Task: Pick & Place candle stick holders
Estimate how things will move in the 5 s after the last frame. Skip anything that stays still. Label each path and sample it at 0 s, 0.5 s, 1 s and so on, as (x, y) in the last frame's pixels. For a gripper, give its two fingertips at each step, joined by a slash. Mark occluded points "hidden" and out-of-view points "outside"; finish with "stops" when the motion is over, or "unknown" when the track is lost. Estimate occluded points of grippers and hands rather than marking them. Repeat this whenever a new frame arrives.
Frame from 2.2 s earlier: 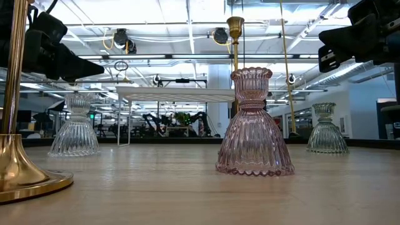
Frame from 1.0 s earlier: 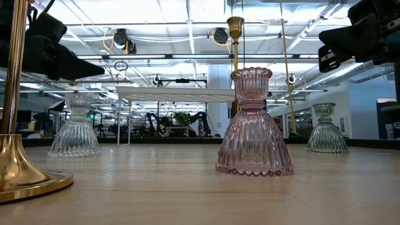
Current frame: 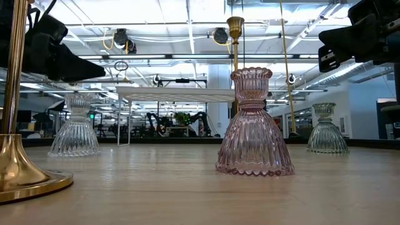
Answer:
medium gold candlestick holder: (236, 86) (236, 86) (236, 86) (236, 86) (236, 86) (236, 86) (233, 76) (224, 52) (218, 34) (220, 53) (223, 61)
robot's left gripper: (106, 74)/(104, 71) (106, 73)/(104, 71) (106, 73)/(104, 71) (108, 63)/(106, 60) (108, 60)/(106, 57) stops
robot's right gripper: (325, 50)/(325, 50) (318, 43)/(318, 43) (304, 30)/(304, 30) outside (266, 24)/(262, 30) (237, 55)/(233, 67) (223, 68)/(222, 74) (216, 22)/(216, 23) (209, 5)/(209, 6) (217, 43)/(217, 44) (220, 50)/(220, 51)

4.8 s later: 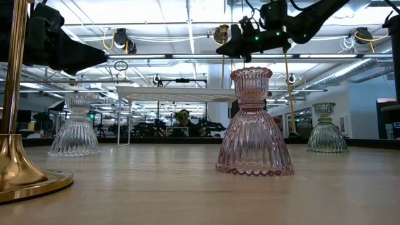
short gold candlestick holder: (14, 100) (14, 100) (14, 100) (14, 100) (14, 100) (14, 100) (14, 100) (18, 100) (28, 100) (37, 100) (37, 100)
robot's left gripper: (108, 59)/(105, 55) (108, 59)/(105, 55) (105, 54)/(98, 47) (96, 40)/(83, 29) (86, 27)/(65, 12) (81, 12)/outside (68, 29)/(16, 3) (53, 42)/outside (47, 32)/outside (48, 25)/(45, 23) (69, 30)/outside
robot's right gripper: (218, 49)/(218, 49) (220, 51)/(221, 51) (220, 50)/(224, 54) (232, 49)/(236, 53) (243, 50)/(245, 57) (244, 32)/(241, 44) (248, 12)/(236, 30) outside/(250, 10) stops

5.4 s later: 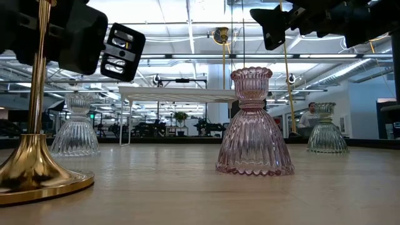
short gold candlestick holder: (37, 100) (112, 71) (180, 46) (193, 45) (199, 41) (205, 38) (216, 27) (226, 38) (227, 57) (227, 60) (227, 61)
robot's left gripper: (62, 40)/(10, 25) (119, 21)/(112, 19) (188, 27)/(188, 26) (203, 40)/(203, 40) (206, 30)/(206, 30) (203, 47)/(204, 44) (190, 50)/(191, 48) (169, 15)/(168, 12) outside outside outside
robot's right gripper: outside/(250, 10) (259, 2)/(245, 21) (227, 29)/(221, 43) (190, 46)/(189, 57) (189, 53)/(189, 59) (190, 53)/(190, 53) (209, 20)/(210, 21) (222, 48)/(223, 48) (224, 69)/(225, 69) (223, 70)/(224, 70) (225, 74)/(226, 74)

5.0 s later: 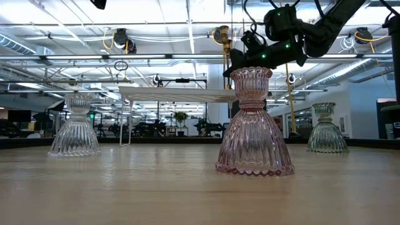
robot's right gripper: (225, 74)/(226, 74) (224, 75)/(227, 76) (228, 74)/(235, 75) (254, 66)/(257, 69) (366, 3)/(332, 30) outside outside outside outside outside outside

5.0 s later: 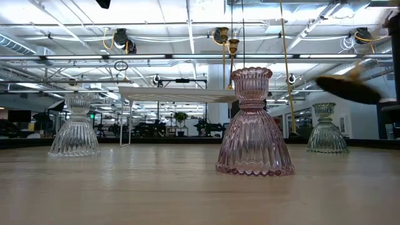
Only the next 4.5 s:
tall gold candlestick holder: (370, 43) (276, 29) (208, 25) (226, 27) (221, 29) (223, 28) (222, 26) (228, 23) (226, 25) (224, 30)
robot's left gripper: outside outside (186, 8)/(185, 1) outside (224, 6)/(225, 1) (224, 12)/(225, 5) (225, 9)/(226, 5) (225, 5)/outside (245, 20)/(247, 13) (245, 24)/(245, 23)

